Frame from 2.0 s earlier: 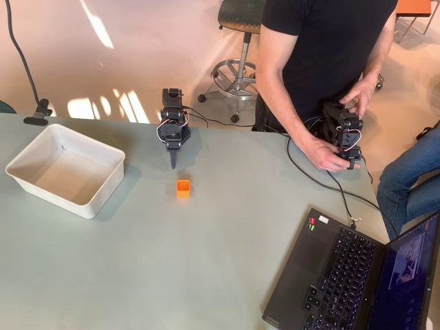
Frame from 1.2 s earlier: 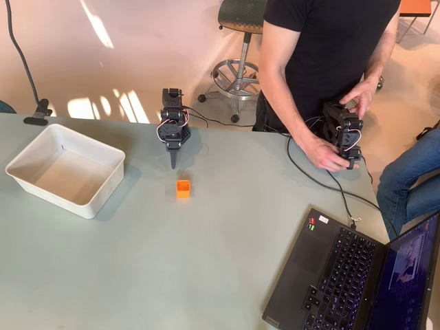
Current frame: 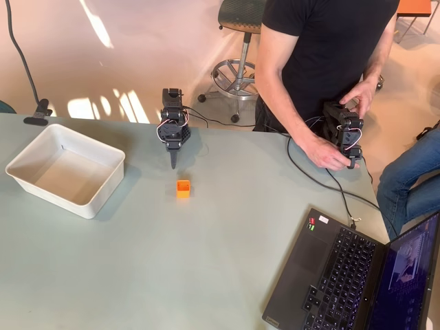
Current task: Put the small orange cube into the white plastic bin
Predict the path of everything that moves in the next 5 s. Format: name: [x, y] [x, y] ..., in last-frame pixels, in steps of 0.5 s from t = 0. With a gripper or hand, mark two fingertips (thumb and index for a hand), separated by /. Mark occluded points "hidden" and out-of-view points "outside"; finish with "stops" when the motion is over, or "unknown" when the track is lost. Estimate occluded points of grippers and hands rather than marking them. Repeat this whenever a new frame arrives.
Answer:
black robot gripper: [173, 169]/[173, 167] [173, 165]/[173, 163] [173, 165]/[173, 163] [178, 176]/[178, 174] [186, 182]/[186, 179] [186, 189]/[185, 183] [180, 193]/[181, 185] [178, 197]/[179, 185] [179, 199]/[180, 185] [179, 200]/[180, 184] [184, 199]/[184, 183]
human hand on the left: [342, 153]/[359, 166] [353, 151]/[371, 165] [362, 152]/[382, 167] [368, 161]/[390, 177] [373, 166]/[394, 182] [371, 171]/[388, 189] [369, 173]/[385, 192] [368, 175]/[383, 195] [369, 175]/[384, 195] [368, 177]/[377, 197] [368, 177]/[377, 196]
human hand on the right: [341, 102]/[360, 118] [349, 96]/[366, 111] [354, 91]/[369, 105] [353, 91]/[366, 104] [356, 92]/[368, 104] [362, 95]/[372, 106] [365, 96]/[373, 108] [367, 98]/[375, 111] [368, 99]/[376, 111] [371, 102]/[378, 113] [371, 102]/[379, 113]

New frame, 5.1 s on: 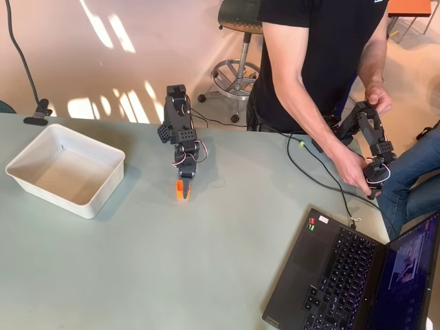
small orange cube: [183, 189] [184, 186] [183, 183] [183, 181] [183, 179] [183, 176] [183, 174] [131, 150] [94, 155] [92, 177] [95, 181]
black robot gripper: [185, 199]/[185, 183] [184, 195]/[184, 182] [183, 192]/[184, 181] [182, 189]/[183, 181] [183, 186]/[183, 178] [183, 182]/[183, 175] [183, 179]/[183, 172] [130, 149]/[136, 147] [91, 153]/[101, 151] [82, 160]/[96, 157] [107, 153]/[117, 150]
human hand on the left: [368, 177]/[377, 196] [367, 176]/[370, 192] [367, 173]/[366, 190] [367, 171]/[365, 187] [369, 166]/[368, 182] [370, 161]/[370, 177] [371, 156]/[372, 172] [337, 143]/[343, 152] [306, 152]/[313, 163] [303, 155]/[311, 171] [326, 146]/[334, 160]
human hand on the right: [371, 102]/[379, 113] [371, 102]/[379, 113] [371, 101]/[378, 113] [370, 100]/[377, 112] [366, 96]/[375, 110] [362, 94]/[374, 108] [358, 92]/[373, 106] [362, 94]/[364, 117] [362, 99]/[359, 121] [362, 100]/[358, 123] [359, 96]/[361, 114]

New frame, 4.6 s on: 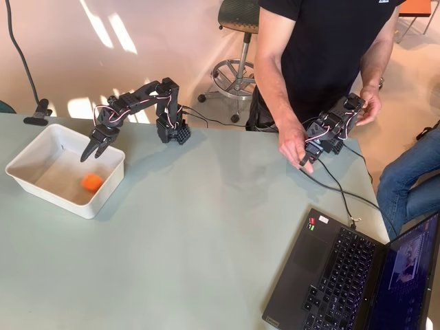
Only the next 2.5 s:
small orange cube: [92, 182] [96, 181] [100, 179] stops
black robot gripper: [81, 162]/[96, 157] [113, 151]/[122, 148] [145, 140]/[149, 139] [162, 146]/[163, 144] [170, 161]/[170, 159] [174, 168]/[174, 166]
human hand on the left: [303, 155]/[311, 172] [332, 144]/[339, 157] [360, 132]/[368, 141] [364, 139]/[370, 147] [360, 153]/[366, 159] [356, 158]/[361, 164]
human hand on the right: [362, 100]/[358, 124] [358, 94]/[362, 111] [355, 89]/[365, 99] [350, 90]/[364, 97] [343, 92]/[359, 103] [337, 95]/[352, 107]

